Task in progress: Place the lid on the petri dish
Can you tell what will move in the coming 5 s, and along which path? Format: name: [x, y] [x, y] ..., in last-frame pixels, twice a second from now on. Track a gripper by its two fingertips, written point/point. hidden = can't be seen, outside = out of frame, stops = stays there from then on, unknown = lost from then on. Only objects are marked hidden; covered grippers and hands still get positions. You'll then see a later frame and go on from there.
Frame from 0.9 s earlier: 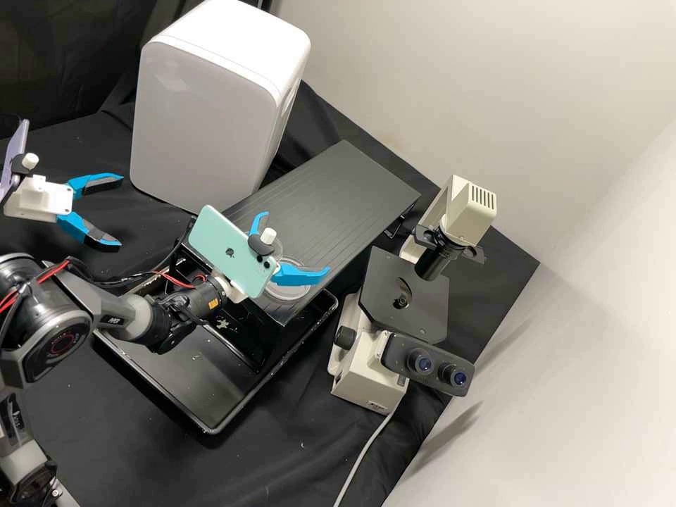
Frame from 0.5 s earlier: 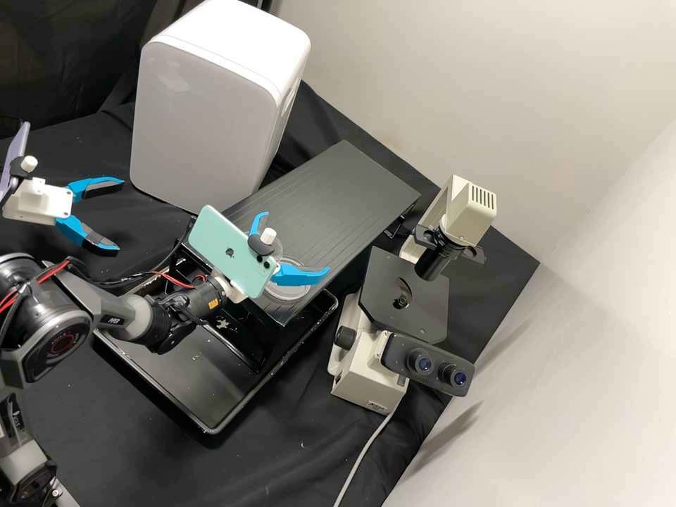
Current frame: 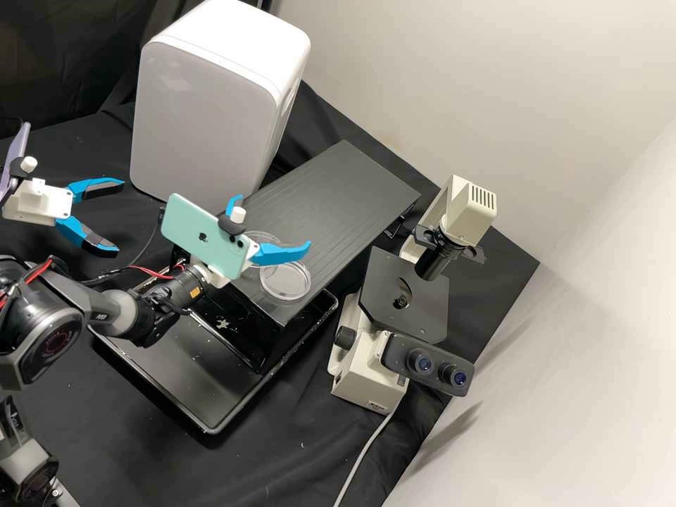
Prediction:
clear petri dish lid: [257, 250] [257, 250] [257, 250] [257, 250] [258, 251] [264, 253] [270, 258] [277, 265] [281, 271] [287, 275] [291, 277]
right gripper: [242, 195]/[311, 242] [237, 205]/[305, 251] [233, 215]/[299, 260] [234, 220]/[296, 261] [240, 222]/[295, 257] [248, 224]/[295, 256] [256, 228]/[302, 264] [264, 234]/[309, 273] [268, 240]/[312, 280] [275, 244]/[318, 285] [282, 246]/[322, 289]

